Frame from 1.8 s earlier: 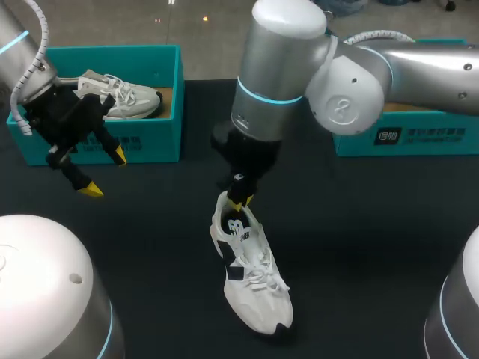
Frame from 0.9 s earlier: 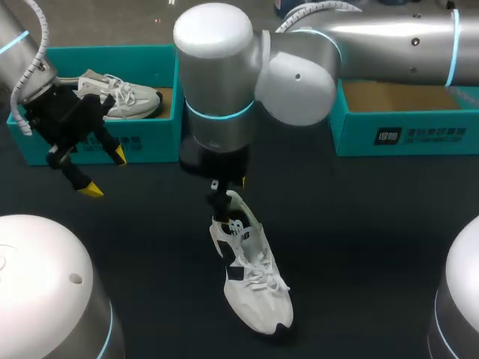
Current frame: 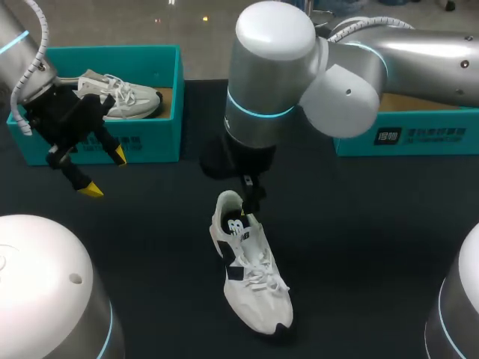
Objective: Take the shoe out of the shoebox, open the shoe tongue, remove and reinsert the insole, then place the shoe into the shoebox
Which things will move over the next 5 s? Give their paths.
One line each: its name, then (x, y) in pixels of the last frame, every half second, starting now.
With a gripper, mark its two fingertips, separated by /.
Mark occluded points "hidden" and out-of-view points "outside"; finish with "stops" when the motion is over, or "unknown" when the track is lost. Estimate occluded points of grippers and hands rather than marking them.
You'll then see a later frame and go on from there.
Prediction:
white sneaker with black patches: (251, 263) (251, 263) (251, 263) (251, 263) (254, 269) (275, 232) (301, 174) (305, 156) (337, 136) (404, 94) (435, 76)
robot's right gripper: (245, 212)/(233, 178) (232, 209)/(219, 177) (230, 215)/(219, 184) (232, 209)/(227, 193) (229, 206)/(228, 203) (243, 169)/(242, 166) (262, 94)/(260, 91) (260, 86)/(258, 83) (295, 61)/(294, 59) (383, 27)/(381, 25) (400, 15)/(399, 13)

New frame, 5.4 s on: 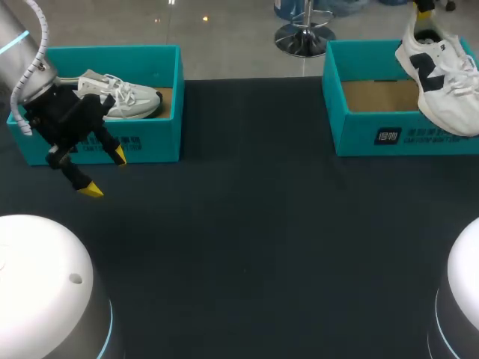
white sneaker with black patches: (445, 76) (459, 72) (454, 69) (438, 68) (423, 62) (414, 53) (417, 48) (417, 54) (419, 67) (418, 79) (418, 90)
robot's right gripper: (423, 17)/(422, 15) (452, 20)/(451, 18) (453, 18)/(452, 16) (458, 15)/(458, 14) (464, 16)/(466, 15) (468, 19)/(470, 18) (476, 23)/outside (478, 27)/outside (477, 49)/outside (477, 65)/outside (475, 76)/(478, 76)

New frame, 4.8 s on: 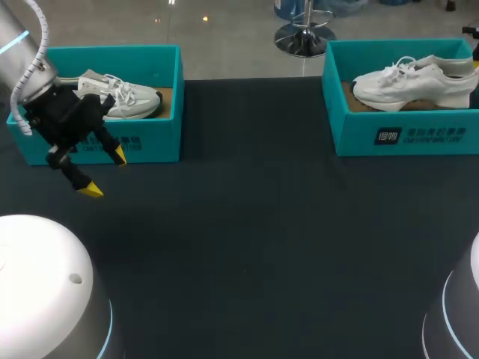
white sneaker with black patches: (418, 85) (417, 96) (415, 108) (414, 113) stops
robot's left gripper: (120, 166)/(100, 194) (120, 166)/(100, 194) (120, 166)/(100, 195) (120, 166)/(100, 195) (120, 166)/(100, 194) (108, 144)/(89, 175) (57, 112)/(41, 145) (38, 101)/(7, 126) (43, 101)/(9, 122) (45, 93)/(7, 107) (44, 92)/(6, 92)
robot's right gripper: (477, 71)/outside (472, 84)/(475, 85) (466, 99)/(469, 99) (460, 85)/outside (438, 57)/(475, 60) stops

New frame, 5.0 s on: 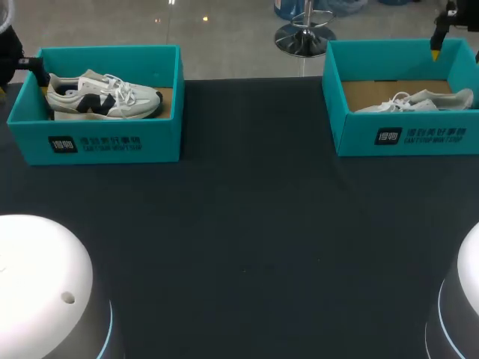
white sneaker with black patches: (103, 99) (103, 99) (103, 99) (103, 99) (102, 99) (101, 99) (103, 98) (109, 96) (105, 91) (96, 73) (79, 37)
robot's left gripper: (43, 92)/(7, 91) (40, 93)/(6, 86) (50, 79)/(15, 77) (61, 73)/(27, 70) (65, 83)/(32, 82) (69, 86)/(37, 85) (68, 85)/(46, 84) (58, 83)/(55, 83) (57, 80)/(54, 80) (41, 57)/(38, 57) (15, 14)/(11, 14)

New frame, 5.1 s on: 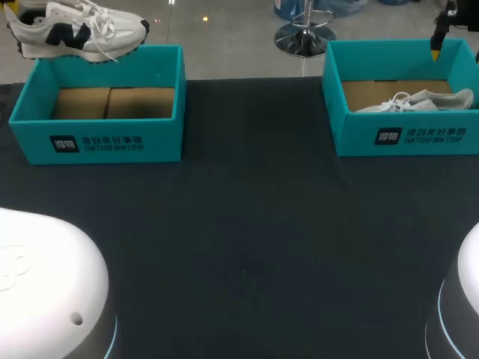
white sneaker with black patches: (76, 32) (75, 36) (96, 43) (132, 78) (168, 112) (180, 130) (219, 146) (260, 190) (267, 212) (273, 230) (274, 233)
robot's left gripper: (11, 11)/(7, 10) (9, 12)/(5, 12) (32, 20)/(28, 20) (80, 49)/(76, 48) (115, 95)/(111, 95) (112, 97)/(109, 97) (146, 126)/(141, 126) (184, 169)/(180, 169) (202, 202)/(197, 203) (207, 218)/(203, 218) (210, 221)/(206, 221)

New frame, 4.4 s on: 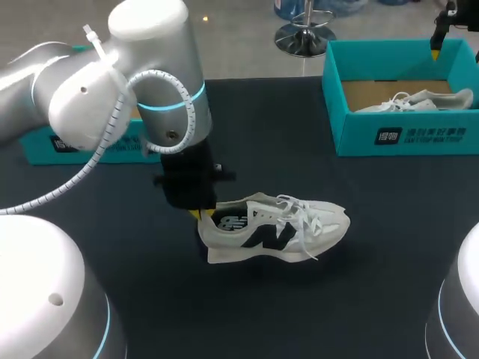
robot's left gripper: (206, 216)/(202, 216) (210, 220)/(205, 220) (214, 221)/(209, 221) (228, 218)/(211, 218) (210, 206)/(167, 217) (165, 212)/(127, 234) (147, 201)/(122, 238) (140, 196)/(124, 240) (145, 219)/(134, 261) (154, 225)/(145, 264) (172, 227)/(166, 263)

